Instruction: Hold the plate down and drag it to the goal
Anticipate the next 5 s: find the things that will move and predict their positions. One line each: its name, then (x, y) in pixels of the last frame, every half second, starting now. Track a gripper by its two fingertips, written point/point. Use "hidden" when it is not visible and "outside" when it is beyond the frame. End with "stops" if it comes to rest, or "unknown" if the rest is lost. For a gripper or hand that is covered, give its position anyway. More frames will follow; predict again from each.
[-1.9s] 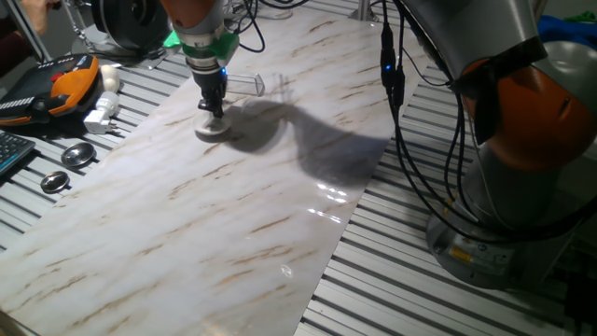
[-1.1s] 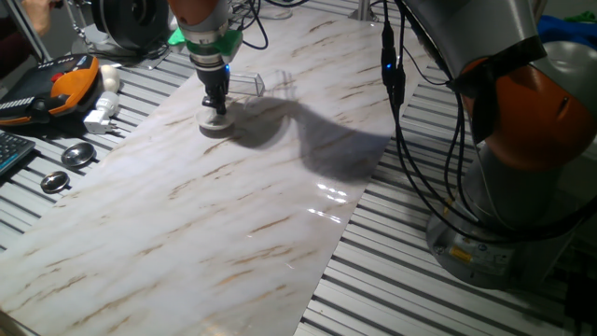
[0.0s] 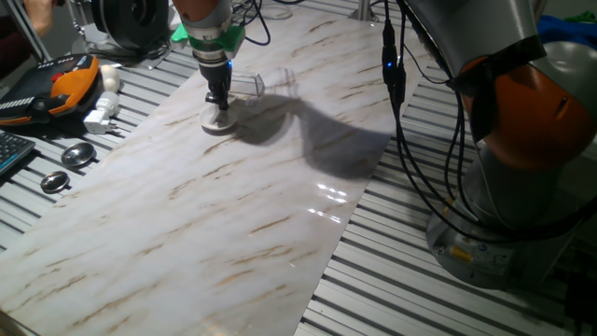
small white plate: (219, 120) (221, 119) (222, 116) (224, 114) stops
gripper: (222, 108)/(222, 108) (224, 106)/(224, 106) (226, 104)/(226, 104) (228, 101)/(228, 101) (227, 101)/(227, 101) (224, 100)/(224, 100) (216, 106)/(216, 106) (211, 122)/(211, 122) (208, 129)/(208, 129) (213, 129)/(213, 129) (216, 126)/(216, 126)

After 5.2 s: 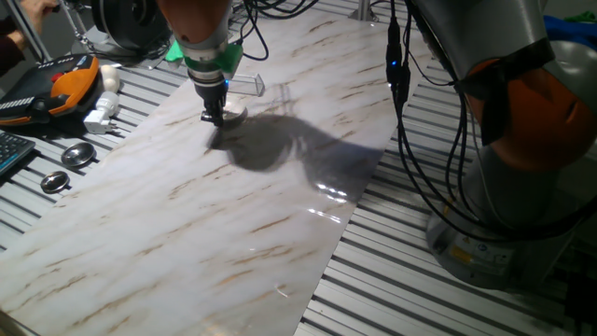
small white plate: (228, 110) (231, 105) (232, 101) (234, 99) (236, 94) stops
gripper: (217, 124)/(217, 124) (218, 118)/(218, 118) (220, 114)/(220, 114) (222, 111)/(222, 111) (226, 108)/(226, 108) (226, 107)/(226, 107) (227, 105)/(227, 105) (226, 105)/(226, 105) (226, 104)/(226, 104) (225, 103)/(225, 103) (218, 108)/(218, 108)

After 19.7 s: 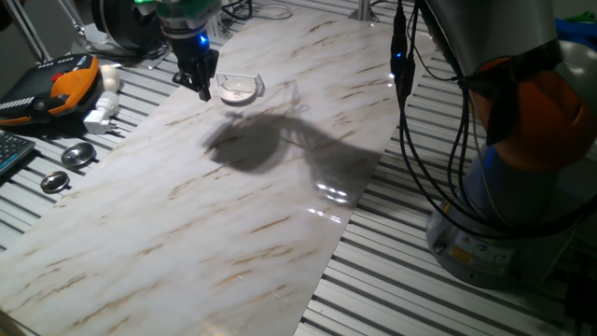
gripper: (204, 98)/(204, 98) (203, 102)/(203, 102) (202, 105)/(202, 105) (202, 106)/(202, 106) (202, 106)/(202, 106) (202, 106)/(202, 106) (193, 103)/(193, 103) (190, 95)/(190, 95) (195, 93)/(195, 93) (206, 97)/(206, 97) (206, 100)/(206, 100)

